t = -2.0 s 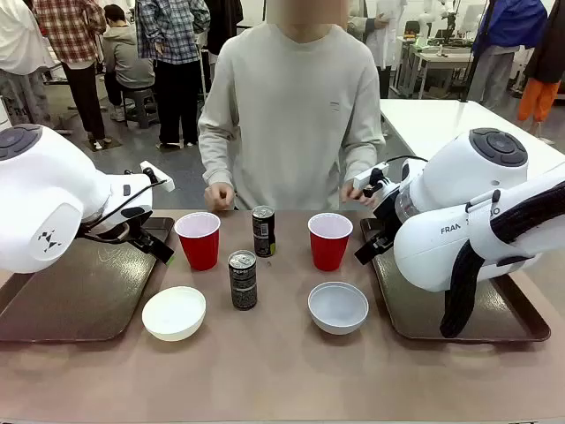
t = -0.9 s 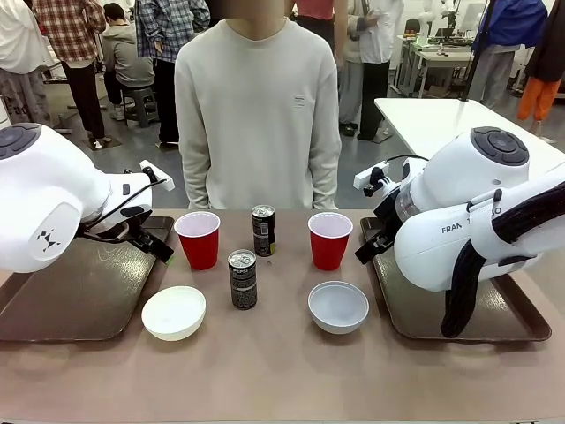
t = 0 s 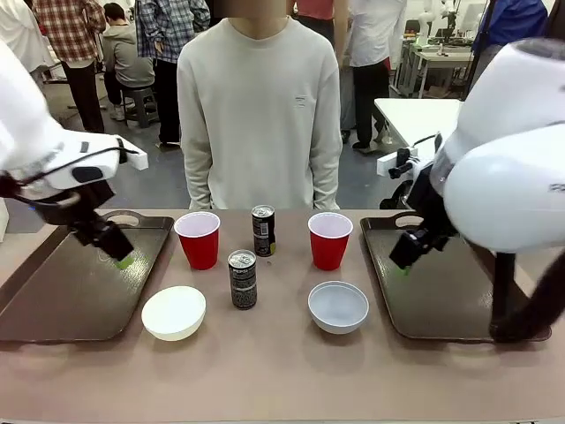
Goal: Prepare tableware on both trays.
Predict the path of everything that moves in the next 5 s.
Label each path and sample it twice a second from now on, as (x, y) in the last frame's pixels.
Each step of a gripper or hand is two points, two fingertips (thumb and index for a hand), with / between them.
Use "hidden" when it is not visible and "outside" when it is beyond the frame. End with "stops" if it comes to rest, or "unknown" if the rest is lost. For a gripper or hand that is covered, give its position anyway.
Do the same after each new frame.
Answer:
red plastic cup: (198, 239) (198, 239) (198, 239) (198, 239) (198, 239) (198, 239) (198, 239) (194, 230) (188, 213) (140, 208) (81, 240)
hand on the left: outside outside outside outside outside outside (212, 199)/(172, 213) (209, 198)/(171, 215) (205, 197)/(169, 219) (160, 198)/(122, 208) (103, 225)/(73, 220)
robot's left gripper: (130, 263)/(96, 241) (110, 253)/(72, 230) (79, 210)/(51, 218) outside outside (26, 189)/(10, 214) stops
robot's right gripper: (433, 248)/(398, 270) (469, 240)/(432, 268) (510, 227)/(480, 225) outside outside outside/(563, 233) outside/(559, 235) (563, 246)/(546, 237) (461, 255)/(431, 253) (424, 256)/(387, 263) (423, 256)/(386, 262)

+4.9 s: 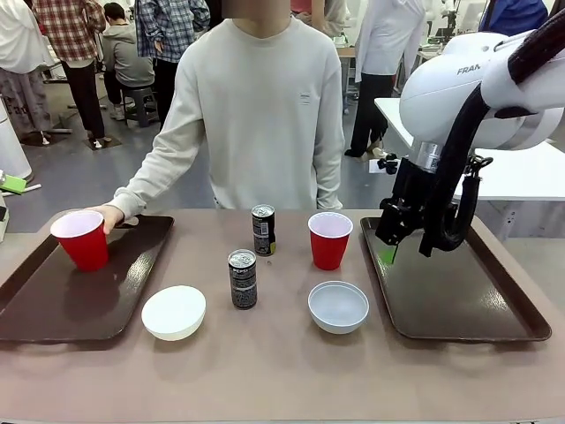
black soda can: (243, 279) (243, 279) (243, 279) (243, 279) (243, 279) (243, 279) (243, 279) (243, 279) (243, 279) (240, 248) (244, 159)
light grey bowl: (338, 307) (338, 307) (338, 307) (338, 307) (339, 304) (354, 291) (394, 280) (441, 271) (478, 264) (475, 264) (463, 266)
hand on the left: (106, 232)/(71, 226) (94, 196)/(80, 196) outside outside outside outside outside outside outside outside outside
hand on the right: outside outside outside outside outside outside outside outside (238, 246)/(254, 269) (239, 231)/(248, 254) (252, 151)/(238, 164)
robot's right gripper: (423, 256)/(387, 262) (406, 272)/(364, 277) (383, 300)/(356, 304) (373, 299)/(352, 302) (363, 300)/(361, 301) (381, 294)/(380, 294) (398, 255)/(396, 255) (475, 260)/(474, 261) (498, 258)/(497, 258) (496, 259)/(494, 259) (480, 259)/(479, 259)

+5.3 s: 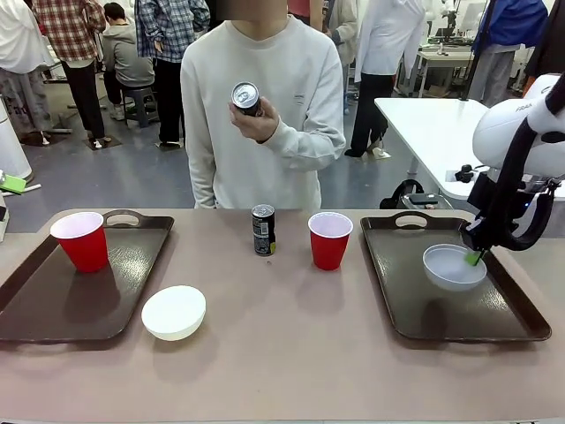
black soda can: (248, 101) (280, 113) (410, 197) (433, 233) stops
light grey bowl: (455, 267) (450, 273) (461, 272) (491, 295) (480, 288) (459, 280) (454, 281) stops
hand on the right: (262, 99)/(230, 105) (287, 108)/(271, 112) (394, 193)/(424, 200) (424, 232)/(452, 224) outside outside outside outside outside outside outside
robot's right gripper: (473, 263)/(471, 263) (468, 268)/(466, 268) (483, 270)/(481, 270) (519, 292)/(517, 292) (505, 286)/(503, 287) (475, 274)/(474, 274) (478, 271)/(461, 275) (479, 270)/(459, 275) (502, 256)/(469, 260) (536, 241)/(488, 241) (529, 247)/(483, 248)

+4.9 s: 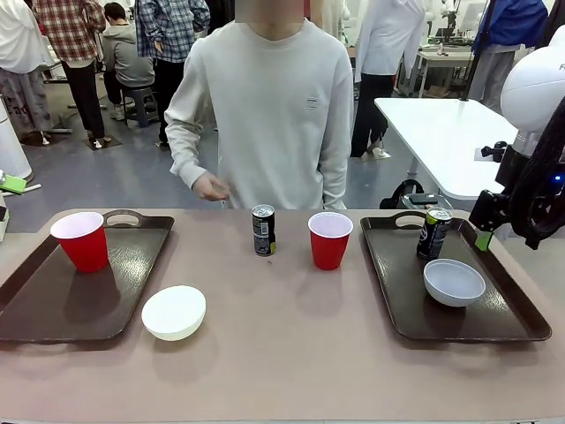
black soda can: (264, 231) (264, 231) (253, 224) (201, 209) (145, 203) (136, 213) (128, 222) (126, 224) (126, 224) hidden hidden
hand on the left: (230, 190)/(225, 197) (256, 210)/(249, 222) (263, 217)/(252, 230) (216, 202)/(196, 214) (164, 194)/(137, 204) outside outside outside outside outside outside
robot's left gripper: (24, 191)/(7, 215) (24, 191)/(7, 215) (38, 194)/(13, 211) (46, 213)/(3, 206) (61, 223)/(14, 216) (63, 225)/(17, 217) (70, 230)/(25, 222) (117, 259)/(74, 250) (149, 284)/(108, 274) (162, 303)/(123, 292) (159, 304)/(147, 301)
robot's right gripper: (530, 248)/(483, 248) (529, 246)/(483, 246) (505, 264)/(468, 246) (549, 267)/(525, 221) outside outside stops

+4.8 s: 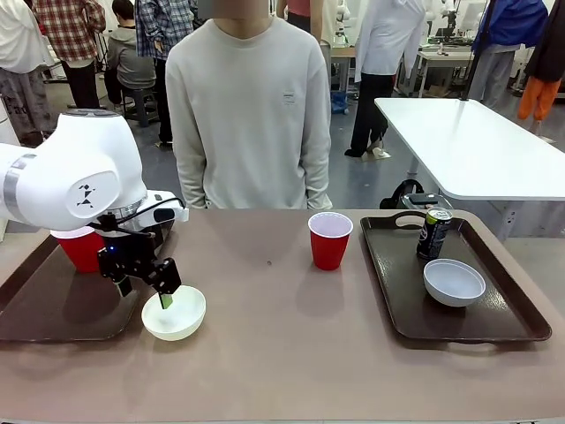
red plastic cup: (330, 240) (330, 240) (330, 240) (320, 223) (301, 190) (272, 133) (324, 165) (393, 226) (403, 243) stops
white bowl: (174, 313) (174, 313) (177, 314) (154, 273) (134, 247) (114, 245) (97, 263) (88, 287) (90, 299) stops
hand on the right: outside outside (324, 201)/(354, 216) (310, 201)/(340, 221) (298, 183)/(312, 204) (290, 137)/(264, 153) (327, 164)/(327, 177) (370, 216)/(410, 221) (374, 234)/(413, 223) outside outside
robot's left gripper: (164, 305)/(134, 297) (167, 307)/(142, 300) (158, 311)/(152, 309) (148, 279)/(145, 279) (97, 244)/(94, 244) (97, 245)/(94, 245) (66, 258)/(63, 258) (61, 287)/(58, 287) (70, 296)/(56, 296) (84, 297)/(47, 296) (91, 264)/(47, 262)

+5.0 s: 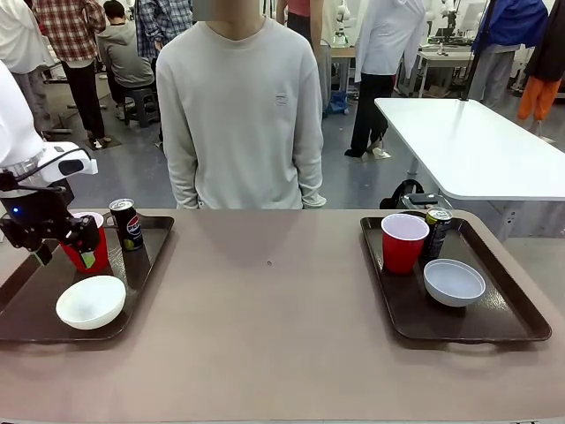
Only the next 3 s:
robot's left gripper: (91, 264)/(47, 262) (88, 257)/(38, 256) (91, 259)/(41, 257) (96, 252)/(49, 254) (25, 165)/(15, 205) outside/(11, 207) (23, 175)/(19, 224)

